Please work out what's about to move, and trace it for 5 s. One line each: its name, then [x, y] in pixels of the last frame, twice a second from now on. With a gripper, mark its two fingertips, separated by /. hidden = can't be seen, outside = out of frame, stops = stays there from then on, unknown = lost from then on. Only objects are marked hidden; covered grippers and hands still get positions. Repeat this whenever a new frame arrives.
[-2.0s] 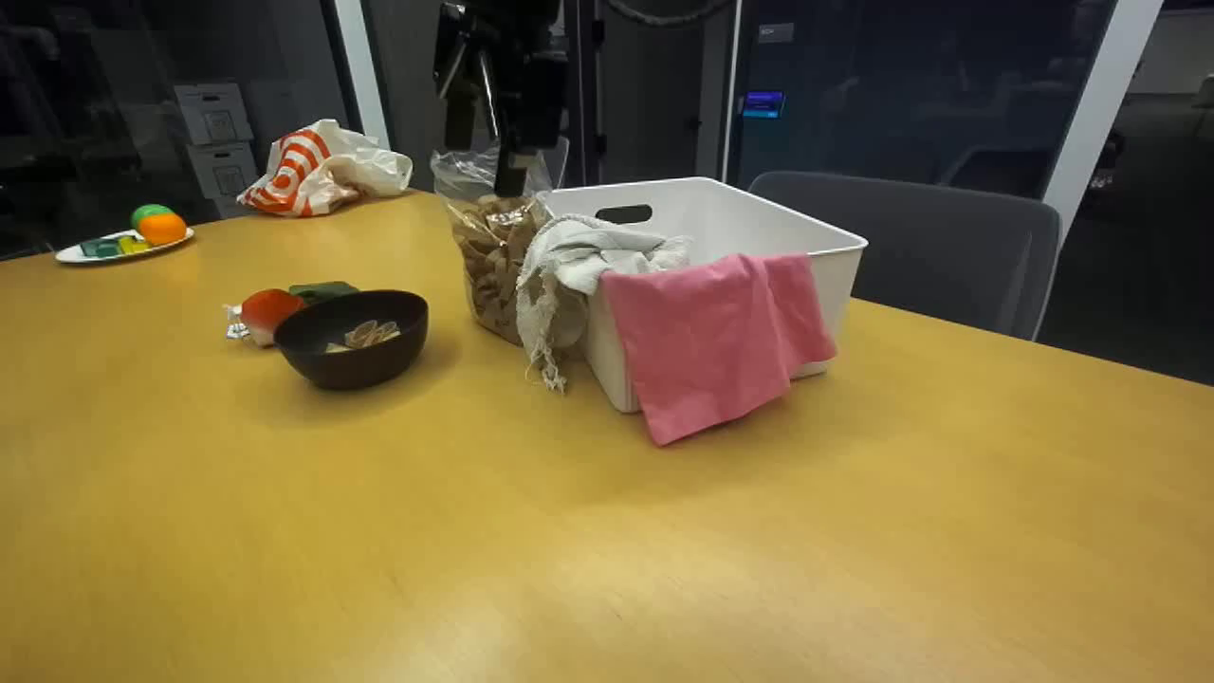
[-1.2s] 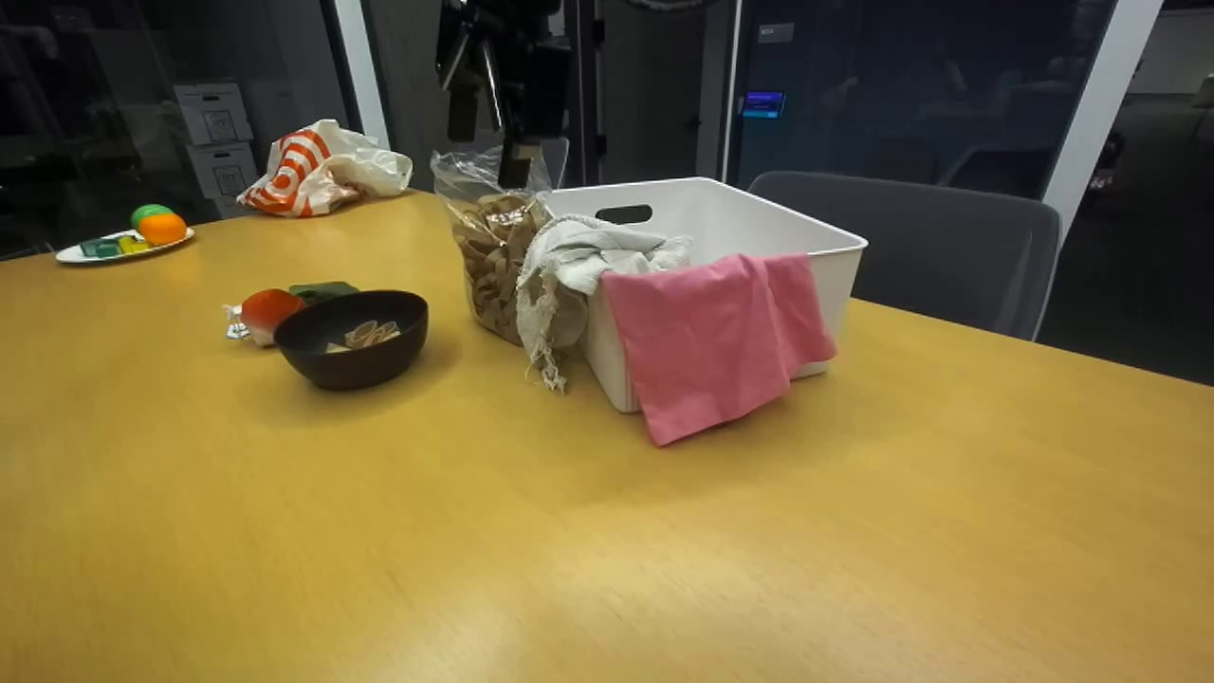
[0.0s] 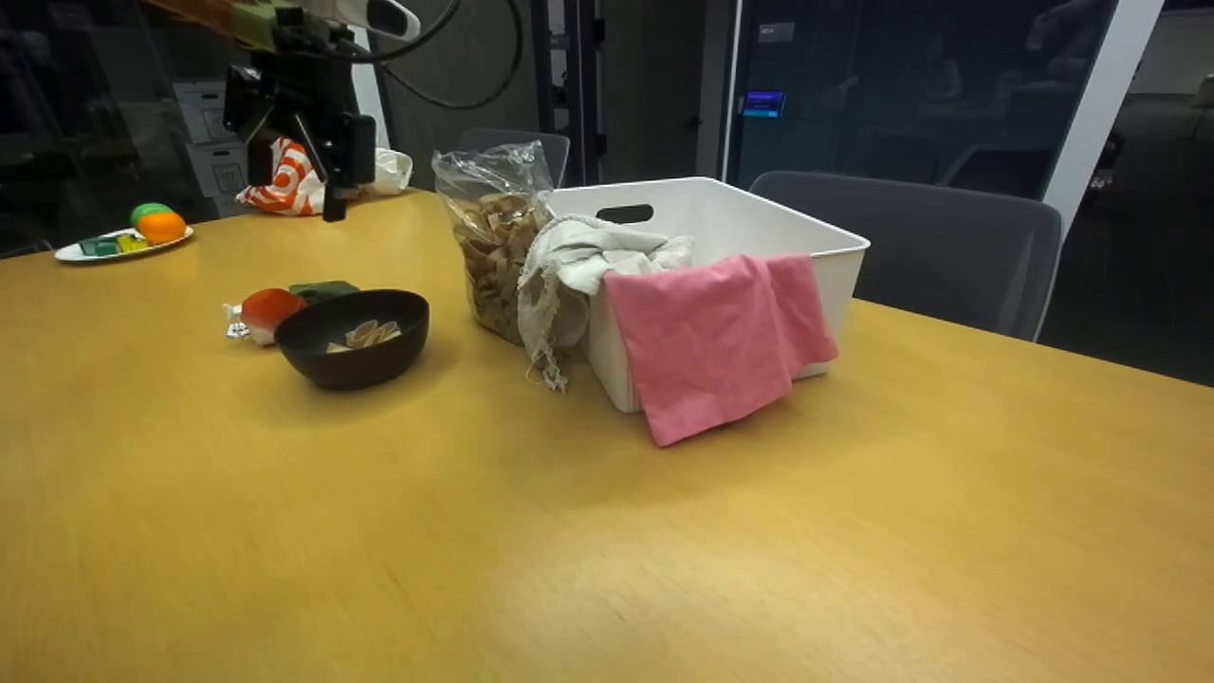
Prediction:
large clump of tan rubber bands: [362, 340] [362, 340] [362, 340] [362, 340] [362, 340] [362, 340] [360, 343] [360, 343] [347, 313] [369, 238] [390, 164]
gripper: [334, 218]/[266, 187] [369, 267]/[298, 245] [365, 285]/[291, 263] [367, 321]/[296, 300] [384, 341]/[317, 327] [398, 352]/[331, 345] [388, 364]/[347, 359] [377, 359]/[370, 358] [357, 308]/[351, 306] [379, 205]/[372, 203] [398, 137]/[391, 136]

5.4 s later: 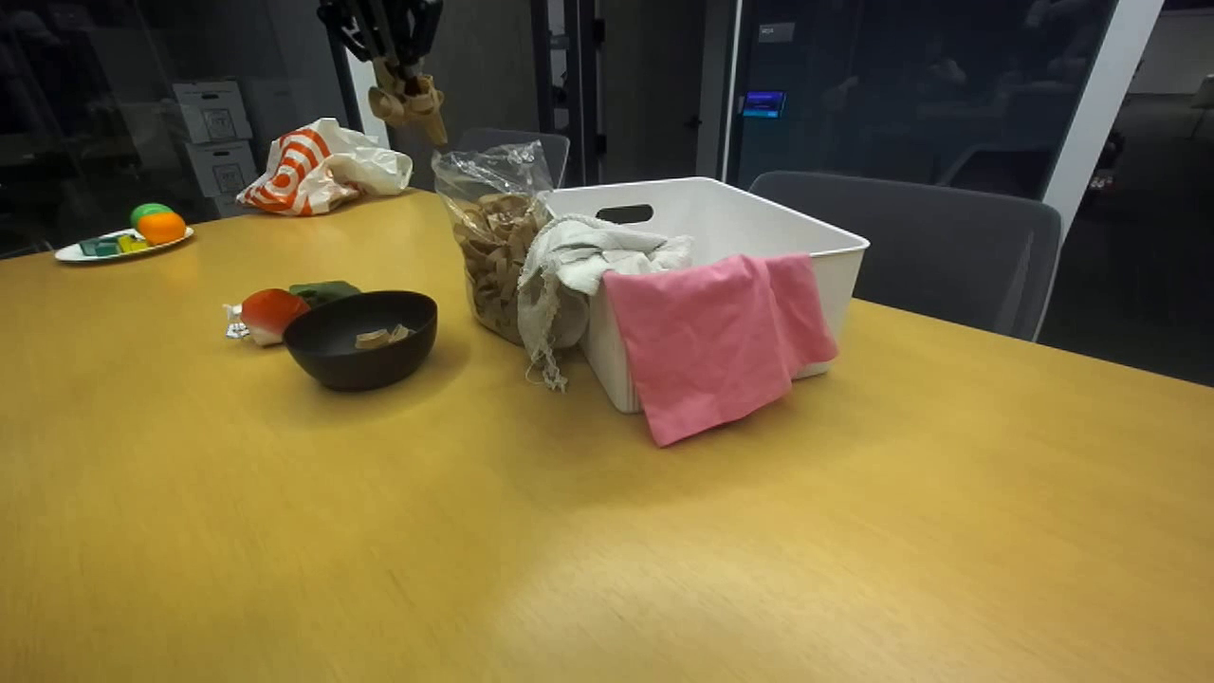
large clump of tan rubber bands: [408, 104] [436, 133] [462, 151] [478, 167] [488, 184] stops
gripper: [416, 102]/[409, 102] [446, 133]/[439, 134] [482, 146]/[475, 148] [484, 171]/[478, 173] [497, 177]/[487, 180] [517, 168]/[470, 180] [526, 155]/[465, 172] [503, 139]/[438, 146] [408, 185]/[338, 169] [394, 277]/[327, 266] [410, 310]/[343, 305]

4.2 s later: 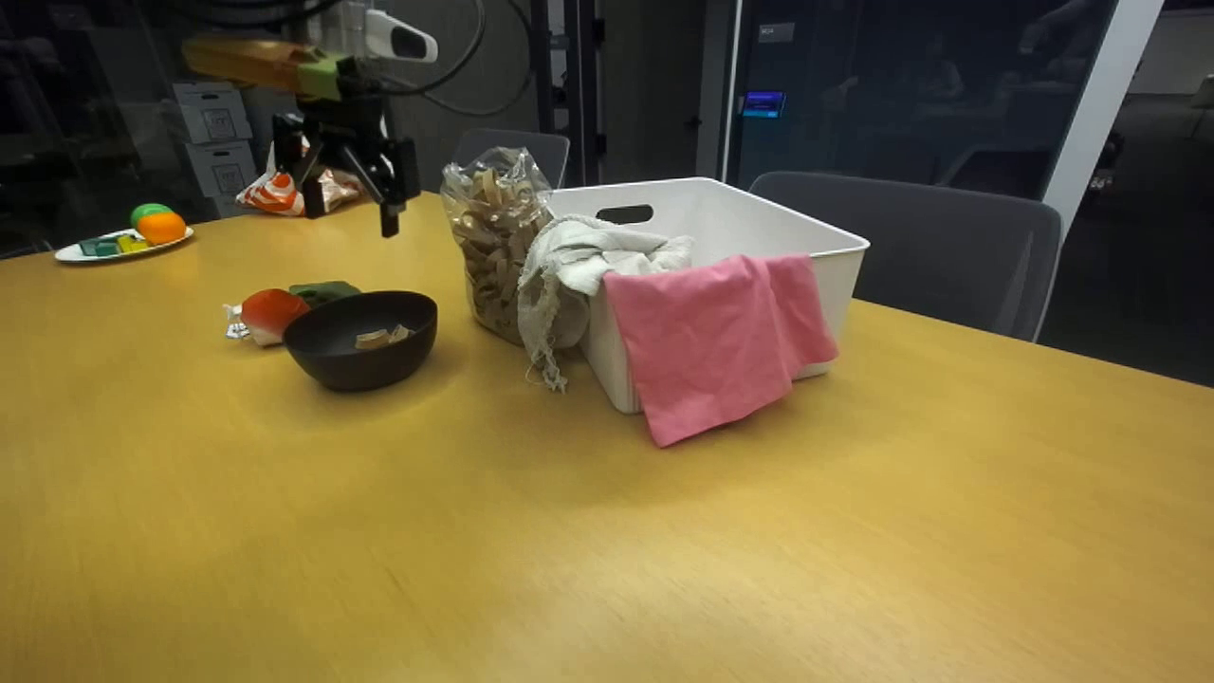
small clump of tan rubber bands: [391, 338] [391, 338] [391, 338] [390, 338] [383, 339] [377, 339] [376, 334] [376, 326] [377, 260] [386, 180] [427, 142]
gripper: [390, 229]/[321, 214] [406, 291]/[339, 284] [409, 321]/[342, 316] [405, 346]/[339, 338] [403, 356]/[338, 347] [396, 361]/[353, 355] [385, 354]/[381, 353] [383, 334]/[380, 334] [385, 262]/[383, 262] [388, 166]/[384, 165] [434, 139]/[432, 139]

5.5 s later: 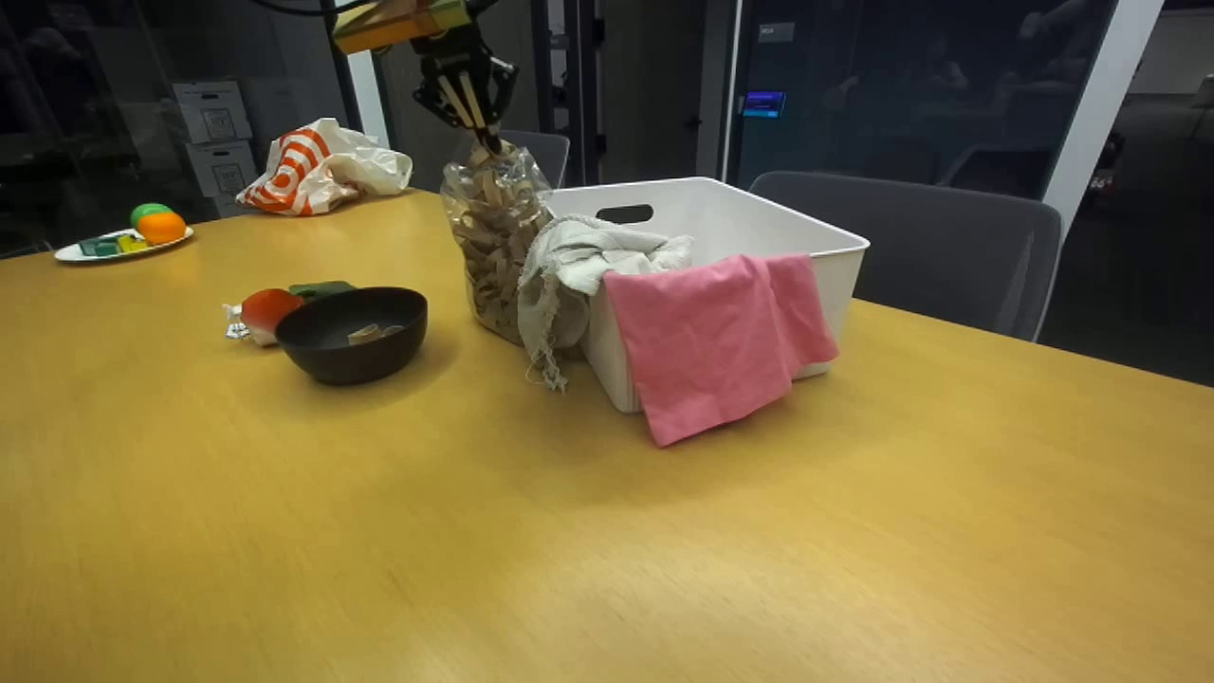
gripper: [494, 154]/[492, 155] [518, 151]/[499, 155] [517, 135]/[463, 145] [460, 149]/[391, 140] [444, 163]/[375, 149] [427, 197]/[359, 182] [416, 261]/[347, 253] [411, 298]/[340, 292] [410, 336]/[341, 331] [404, 348]/[357, 345] [380, 349]/[373, 349]

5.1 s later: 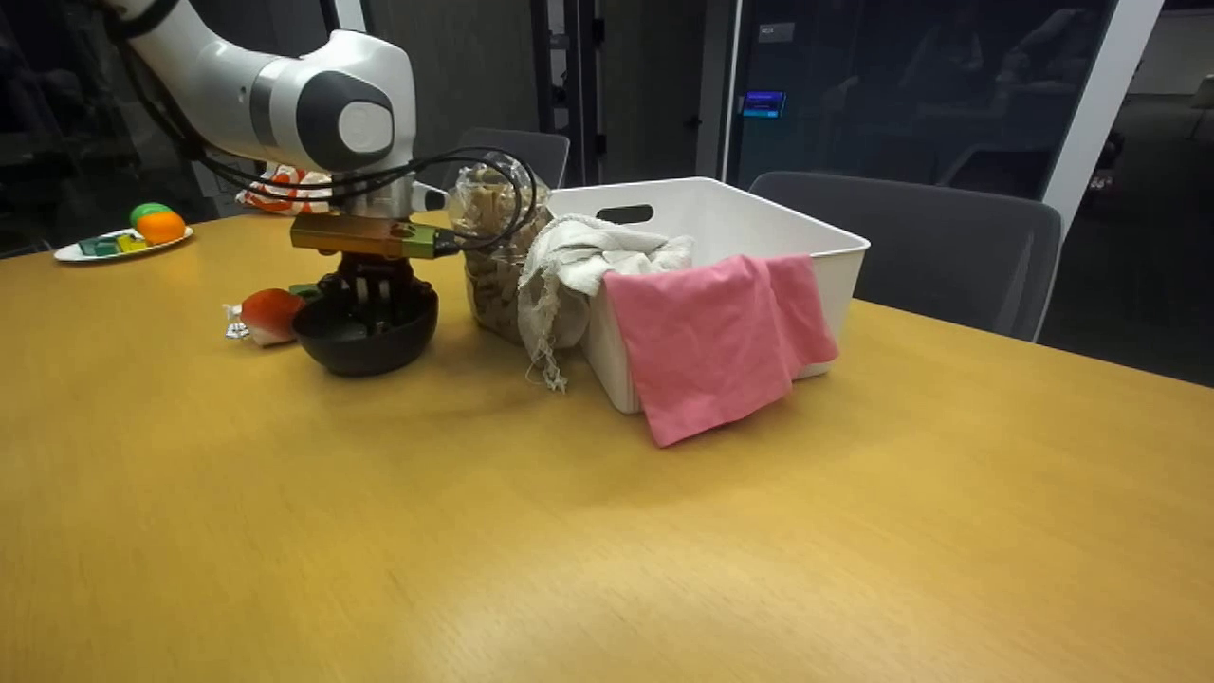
small clump of tan rubber bands: [377, 330] [381, 316] [388, 234] [419, 172] [470, 142] [502, 164] [520, 161] stops
single tan rubber band: [459, 197] [489, 338] [481, 349] stops
gripper: [380, 349]/[374, 348] [378, 316]/[368, 315] [387, 233]/[376, 232] [423, 147]/[414, 148] [479, 141]/[470, 145] [518, 159]/[499, 167] [524, 128]/[468, 147] [488, 132]/[412, 139] [425, 222]/[345, 211] [375, 293]/[297, 272] [370, 303]/[292, 280]

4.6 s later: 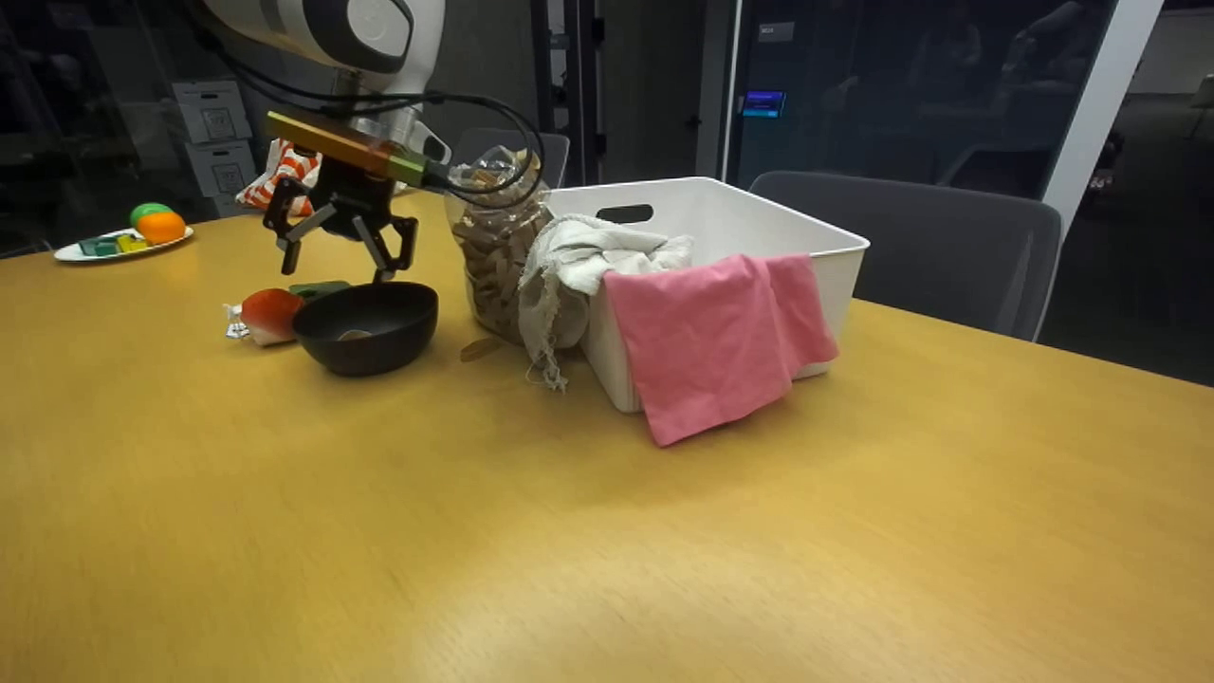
gripper: [371, 297]/[293, 275] [369, 306]/[291, 283] [363, 322]/[285, 302] [355, 336]/[275, 324] [344, 323]/[266, 304] [356, 316]/[290, 288] [379, 331]/[325, 304] [367, 348]/[315, 322] [371, 367]/[317, 344] [362, 371]/[325, 355] [350, 367]/[342, 363]

